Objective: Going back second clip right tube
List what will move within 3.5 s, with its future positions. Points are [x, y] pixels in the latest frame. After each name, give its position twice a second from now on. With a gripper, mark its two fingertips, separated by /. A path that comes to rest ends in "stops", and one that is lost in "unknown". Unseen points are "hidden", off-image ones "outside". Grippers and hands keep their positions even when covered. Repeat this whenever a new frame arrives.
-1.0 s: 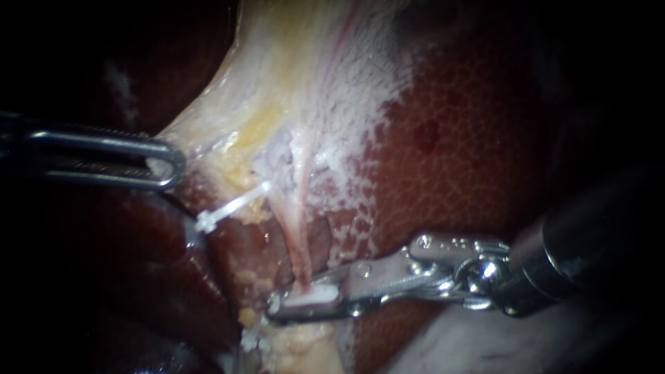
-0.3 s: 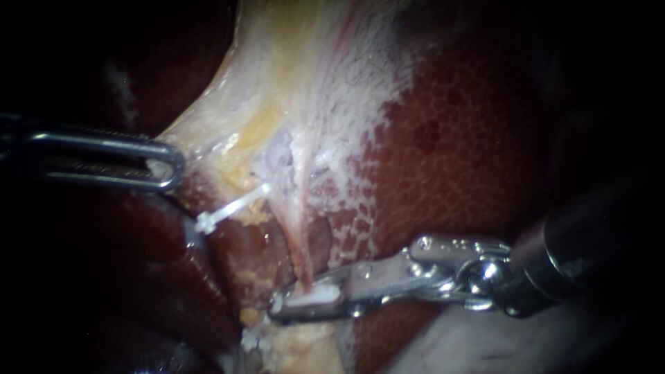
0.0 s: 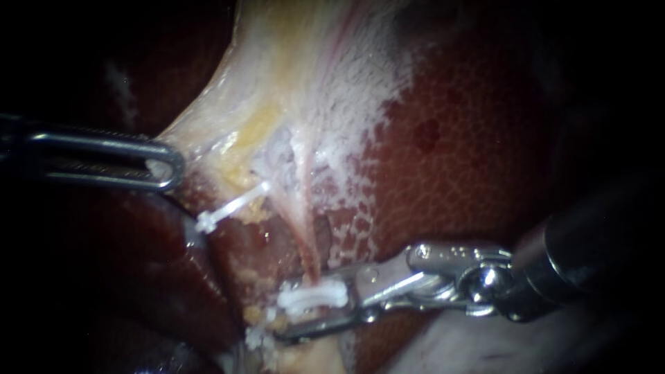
pale yellow gallbladder: [268, 106] [267, 105] [267, 105] [267, 105] [267, 105] [270, 105] [282, 105] [292, 106]
white surgical clip: [312, 294] [306, 286] [306, 286] [306, 285] [308, 283] [313, 278] [319, 276] [323, 278]
white surgical clip: [233, 207] [233, 206] [233, 206] [234, 206] [234, 205] [243, 204] [270, 208] [293, 214]
left gripper: [183, 168]/[179, 159] [183, 169]/[179, 160] [182, 169]/[178, 160] [183, 170]/[179, 161] [185, 169]/[181, 160] [194, 171]/[190, 162] [235, 183]/[231, 173] [256, 193]/[251, 184]
right gripper: [290, 287]/[276, 336] [301, 261]/[283, 329] [312, 261]/[295, 327] [361, 214]/[356, 286] [381, 198]/[383, 275] [390, 197]/[393, 275] [395, 198]/[398, 276] [396, 198]/[398, 275]

